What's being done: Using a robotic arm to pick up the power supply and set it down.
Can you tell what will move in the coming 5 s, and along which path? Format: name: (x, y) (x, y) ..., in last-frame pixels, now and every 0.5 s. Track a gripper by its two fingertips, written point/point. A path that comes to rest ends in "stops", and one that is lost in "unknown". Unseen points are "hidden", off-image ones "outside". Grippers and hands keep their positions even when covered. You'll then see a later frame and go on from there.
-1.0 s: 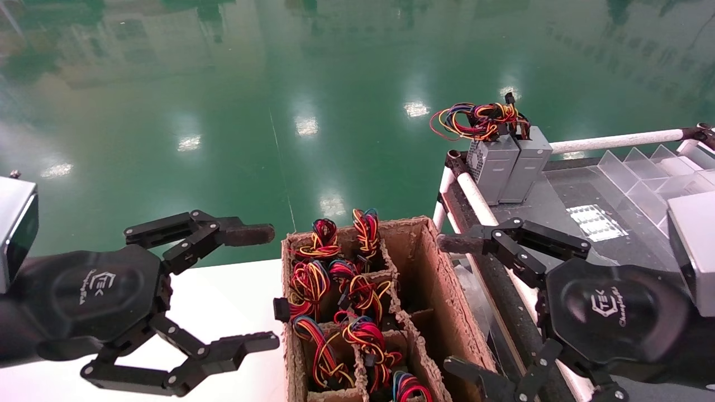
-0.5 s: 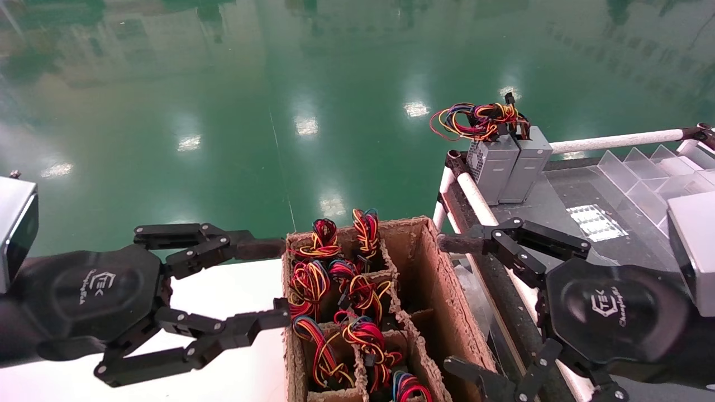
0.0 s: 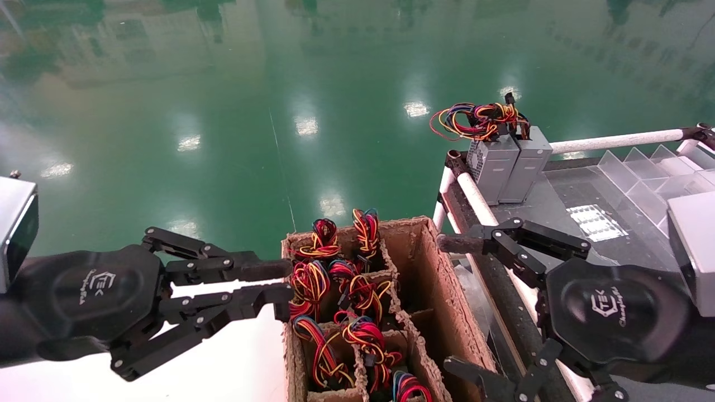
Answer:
gray power supply with colored cables: (409, 395) (409, 395) (409, 395) (409, 395) (409, 395) (409, 395) (408, 395) (407, 395) (408, 392) (410, 383) (449, 332)
robot's left gripper: (292, 297)/(291, 264) (293, 284)/(293, 276) (293, 290)/(292, 270) (286, 315)/(286, 249) (275, 338)/(276, 234) (268, 348)/(271, 229) stops
robot's right gripper: (431, 367)/(437, 265) (434, 353)/(442, 259) (434, 360)/(444, 287) outside/(426, 345) outside/(422, 354) outside/(415, 361) outside/(411, 377) (407, 393)/(407, 385) (400, 381)/(400, 377) (405, 336)/(406, 332) (475, 199)/(476, 196)

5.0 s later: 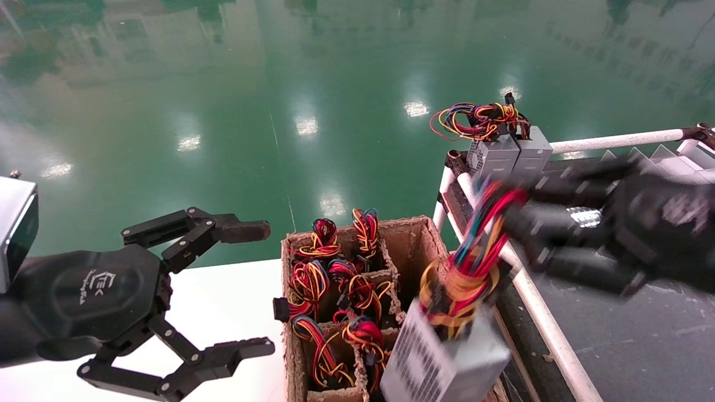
gray power supply with colored cables: (449, 332) (552, 183) (601, 202) (597, 194) (579, 180) (561, 165) (557, 155) (551, 148) stops
robot's right gripper: (475, 199)/(476, 196) (609, 76)/(611, 74) (659, 89)/(661, 88) (649, 93)/(652, 92) (619, 79)/(622, 79) (585, 76)/(587, 75) (569, 64)/(571, 64) (549, 75)/(551, 74) (550, 78)/(552, 77) (560, 83)/(570, 79) (585, 35)/(616, 30)

